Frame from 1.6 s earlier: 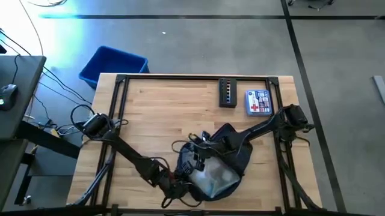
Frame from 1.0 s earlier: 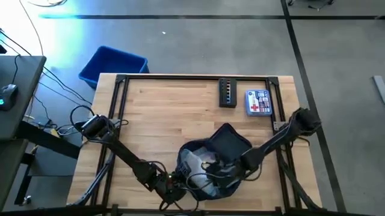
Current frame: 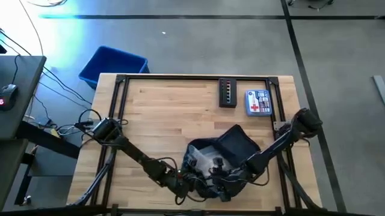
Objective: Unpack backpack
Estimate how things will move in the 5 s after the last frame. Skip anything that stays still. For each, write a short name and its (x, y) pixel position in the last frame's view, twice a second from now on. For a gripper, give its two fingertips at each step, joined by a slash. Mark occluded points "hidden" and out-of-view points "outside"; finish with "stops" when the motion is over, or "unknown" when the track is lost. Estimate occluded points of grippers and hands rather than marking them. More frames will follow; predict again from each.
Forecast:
dark blue backpack: (220, 163) (220, 163) (221, 163) (219, 164) (216, 164) (214, 169) (212, 173) (213, 172) (215, 168) (214, 164) (214, 159)
clear plastic zip bag: (208, 165) (212, 166) (215, 167) (214, 167) (212, 167) hidden hidden hidden hidden hidden (211, 154)
left gripper: (194, 169)/(196, 170) (194, 169)/(196, 170) (194, 169)/(196, 170) (193, 169)/(195, 170) (193, 169)/(195, 170) (189, 170)/(194, 175) (186, 172)/(196, 182) (200, 169)/(206, 178) (203, 168)/(205, 171) (199, 169)/(202, 172) (194, 169)/(198, 173)
right gripper: (208, 170)/(209, 173) (224, 171)/(226, 175) (241, 172)/(242, 176) (241, 173)/(241, 178) (237, 174)/(236, 179) (226, 174)/(225, 178) (215, 173)/(214, 177) (215, 175)/(215, 178) (213, 179)/(213, 183) (209, 179)/(208, 182) (204, 178)/(204, 181)

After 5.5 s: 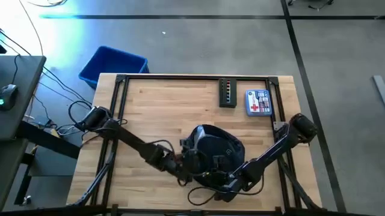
dark blue backpack: (215, 156) (215, 156) (215, 157) (216, 157) (217, 158) (218, 160) (220, 160) stops
clear plastic zip bag: (211, 153) (211, 153) (212, 154) (213, 155) (214, 158) (215, 161) (217, 162) (218, 163) stops
left gripper: (198, 148)/(205, 155) (193, 143)/(203, 154) (192, 145)/(202, 158) (198, 148)/(205, 160) (201, 155)/(204, 163) (201, 159)/(203, 163) (202, 160)/(203, 163) (202, 160)/(205, 166) (205, 148)/(212, 159) (207, 151)/(212, 159) (214, 152)/(216, 156)
right gripper: (202, 172)/(201, 176) (200, 171)/(199, 178) (190, 153)/(192, 164) (194, 151)/(195, 163) (194, 153)/(196, 164) (198, 151)/(200, 159) (207, 148)/(209, 153) (211, 148)/(213, 151) stops

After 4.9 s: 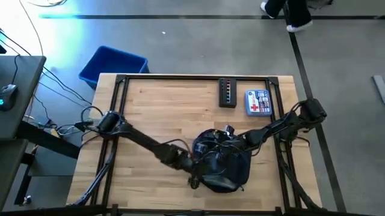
dark blue backpack: (221, 161) (222, 164) (221, 160) (219, 158) (216, 157) (211, 151) (214, 148) (217, 148) (218, 147) (208, 142) (198, 144)
clear plastic zip bag: (218, 164) (220, 169) (218, 166) (216, 164) (214, 162) (212, 155) (215, 152) (220, 149) (223, 147) (216, 148) (206, 149)
left gripper: (213, 151)/(215, 154) (217, 158)/(219, 161) (216, 156)/(218, 158) (212, 155)/(214, 158) (206, 154)/(208, 157) (216, 169)/(218, 171) (217, 163)/(219, 166) (214, 162)/(216, 164) (208, 159)/(210, 161) (186, 147)/(188, 149) (177, 147)/(179, 150)
right gripper: (211, 148)/(213, 151) (212, 145)/(214, 150) (226, 163)/(225, 171) (228, 176)/(226, 182) (226, 177)/(224, 181) (226, 174)/(224, 178) (228, 174)/(226, 178) (226, 173)/(224, 176) (218, 171)/(217, 174) (193, 166)/(192, 169) (210, 143)/(211, 151)

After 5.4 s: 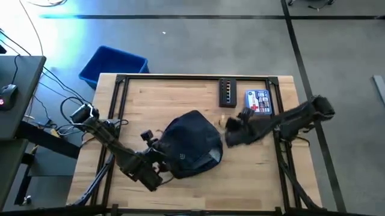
dark blue backpack: (189, 145) (189, 145) (190, 145) (193, 142) (198, 141) (203, 139) (202, 140) (199, 142) (196, 143) (196, 142) (200, 143)
clear plastic zip bag: (198, 150) (198, 150) (198, 150) hidden hidden (206, 147) (204, 146) (201, 145) (199, 145) (201, 149) (203, 153)
left gripper: (169, 148)/(171, 151) (176, 138)/(183, 149) (169, 145)/(175, 153) (173, 147)/(175, 150) (179, 147)/(181, 149) (184, 146)/(186, 148) (181, 144)/(183, 146) (176, 141)/(178, 144) (171, 139)/(173, 141) (166, 124)/(168, 126) (168, 108)/(170, 110)
right gripper: (223, 124)/(226, 137) (217, 125)/(219, 139) (209, 150)/(212, 158) (204, 149)/(206, 154) (199, 146)/(200, 150) (193, 143)/(195, 146) (196, 146)/(197, 150) (200, 152)/(202, 155) (205, 157)/(206, 161) (204, 165)/(205, 168) (205, 173)/(206, 176)

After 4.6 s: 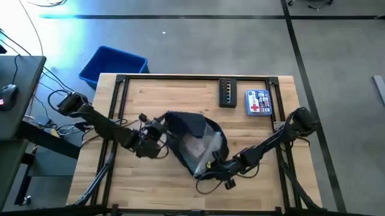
dark blue backpack: (197, 142) (201, 143) (203, 150) (204, 152) (203, 141) (203, 138) (203, 146) (203, 152) (202, 141) (200, 127) (197, 129)
clear plastic zip bag: (201, 149) (204, 154) (204, 155) (204, 155) (205, 152) (205, 151) (208, 158) (210, 163) (206, 152) (200, 137) (199, 139)
left gripper: (165, 121)/(167, 124) (169, 104)/(171, 107) (169, 110)/(173, 124) (189, 116)/(184, 130) (187, 106)/(186, 112) (180, 98)/(183, 109) (180, 120)/(183, 130) (183, 138)/(184, 147) (186, 141)/(183, 152) (186, 147)/(184, 157) (183, 155)/(191, 162)
right gripper: (204, 166)/(205, 169) (205, 175)/(206, 178) (205, 175)/(206, 178) (204, 174)/(205, 177) (203, 173)/(205, 176) (203, 173)/(205, 176) (204, 178)/(205, 181) (201, 172)/(203, 175) (196, 153)/(198, 156) (196, 145)/(197, 148) (196, 146)/(197, 149)

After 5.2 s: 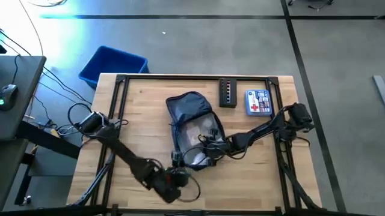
dark blue backpack: (196, 130) (196, 129) (196, 129) (190, 132) (191, 136) (190, 140) (204, 148) (204, 149) (193, 143) (189, 146) (188, 145)
clear plastic zip bag: (199, 139) (199, 139) (199, 138) (194, 138) (194, 140) (192, 146) (205, 161) (205, 166) (197, 155) (191, 157) (190, 157)
left gripper: (182, 158)/(193, 164) (192, 158)/(199, 164) (196, 155)/(199, 157) (198, 161)/(200, 163) (196, 167)/(199, 169) (195, 172)/(197, 173) (188, 175)/(191, 177) (187, 176)/(189, 178) (192, 177)/(194, 179) stops
right gripper: (196, 147)/(197, 150) (196, 146)/(197, 149) (196, 146)/(197, 149) (189, 141)/(195, 149) (188, 142)/(195, 151) (188, 144)/(189, 152) (210, 151)/(212, 155) (205, 155)/(208, 159) (191, 149)/(194, 152) (185, 140)/(188, 145) (183, 137)/(186, 142)

